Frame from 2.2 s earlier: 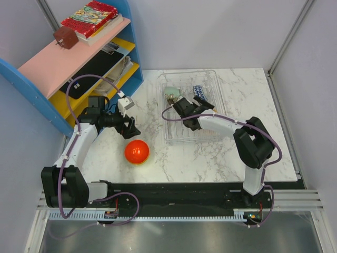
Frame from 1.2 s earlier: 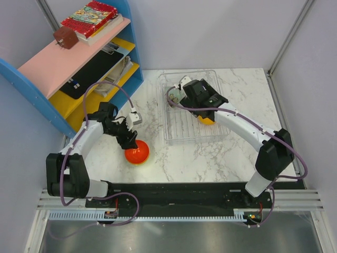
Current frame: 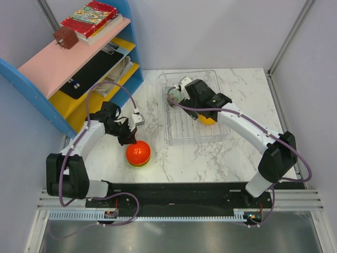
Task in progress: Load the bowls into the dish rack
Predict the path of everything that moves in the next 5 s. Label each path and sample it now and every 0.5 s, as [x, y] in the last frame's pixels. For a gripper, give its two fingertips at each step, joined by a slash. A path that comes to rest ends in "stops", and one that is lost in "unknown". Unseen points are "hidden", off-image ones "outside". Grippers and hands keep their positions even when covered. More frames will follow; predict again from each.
red-orange bowl: [138, 152] [144, 136] [152, 117] [158, 112] [161, 113] [162, 114] [163, 114] [163, 114] [172, 113] [183, 112] [186, 114]
robot's left gripper: [136, 142]/[136, 142] [142, 125]/[142, 125] [150, 105]/[150, 105] [157, 100]/[157, 100] [158, 102]/[158, 102] [159, 103]/[159, 103] [159, 104]/[159, 104] [157, 98]/[162, 110] [130, 106]/[139, 117] [119, 121]/[130, 130] [118, 120]/[130, 128]
robot's right gripper: [195, 111]/[209, 98] [181, 109]/[195, 97] [166, 116]/[176, 109] [166, 114]/[174, 113] [165, 115]/[171, 116] [166, 115]/[171, 116] [167, 115]/[170, 117] [167, 115]/[170, 116] [177, 113]/[185, 110] [183, 119]/[191, 109] [184, 119]/[189, 107]

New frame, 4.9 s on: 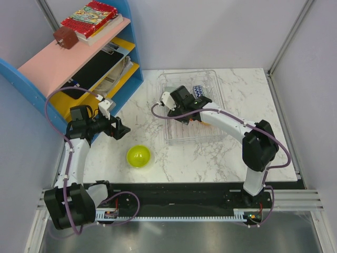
red-orange bowl: [186, 114] hidden hidden hidden hidden [185, 121] [185, 121] [183, 120] [176, 119] stops
robot's left gripper: [118, 120]/[130, 128] [118, 121]/[130, 129] [118, 121]/[130, 129] [118, 121]/[130, 129] [118, 121]/[130, 129] [118, 121]/[130, 130] [120, 128]/[129, 139] [121, 136]/[129, 147] [122, 141]/[129, 152] [127, 146]/[132, 157] [134, 152]/[136, 157]
robot's right gripper: [184, 118]/[190, 106] [185, 121]/[188, 109] [184, 119]/[186, 107] [183, 125]/[185, 109] [180, 128]/[182, 111] [183, 116]/[189, 99] [200, 115]/[207, 99] [194, 123]/[200, 107] [185, 117]/[190, 101] [184, 115]/[190, 99] [186, 103]/[197, 86]

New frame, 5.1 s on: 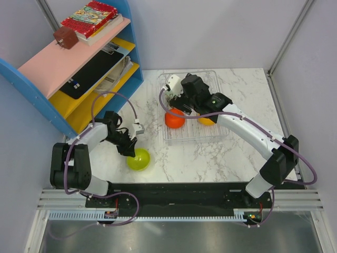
lime green bowl: [138, 159] [137, 151] [150, 117] [158, 112] [159, 110] [159, 111] [159, 111] [159, 111] [161, 113] [173, 112] [194, 108]
robot's left gripper: [134, 154]/[135, 156] [136, 147]/[136, 147] [147, 107]/[147, 107] [155, 102]/[155, 102] [155, 100]/[155, 100] [155, 101]/[155, 101] [155, 101]/[155, 101] [155, 101]/[155, 101] [151, 94]/[159, 106] [124, 97]/[136, 107] [118, 112]/[130, 121]
robot's right gripper: [186, 103]/[197, 86] [178, 111]/[189, 95] [162, 112]/[172, 103] [162, 109]/[169, 106] [161, 112]/[165, 112] [165, 108]/[167, 108] [165, 108]/[167, 110] [165, 108]/[167, 109] [165, 111]/[167, 112] [172, 110]/[179, 108] [194, 111]/[204, 101]

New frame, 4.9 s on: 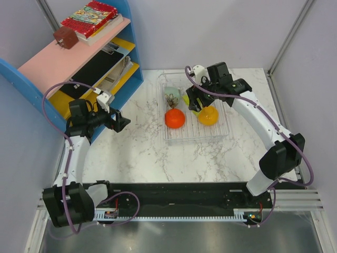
lime green bowl: [193, 104] [198, 115] [197, 119] [195, 121] [195, 122] [195, 128] [194, 133] [194, 133] [194, 133] [191, 133] [187, 134]
robot's right gripper: [189, 108]/[199, 99] [193, 122]/[199, 109] [194, 127]/[198, 114] [192, 128]/[195, 114] [192, 129]/[195, 114] [191, 131]/[194, 114] [190, 121]/[196, 104] [227, 94]/[242, 83] [231, 104]/[246, 95] [228, 105]/[243, 96] [223, 108]/[237, 98]

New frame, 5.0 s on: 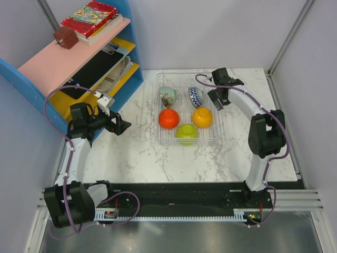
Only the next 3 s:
robot's right gripper: [223, 108]/[238, 98] [222, 105]/[236, 95] [221, 100]/[235, 90] [220, 97]/[234, 87] [217, 95]/[231, 85] [215, 95]/[229, 86] [212, 96]/[229, 88]

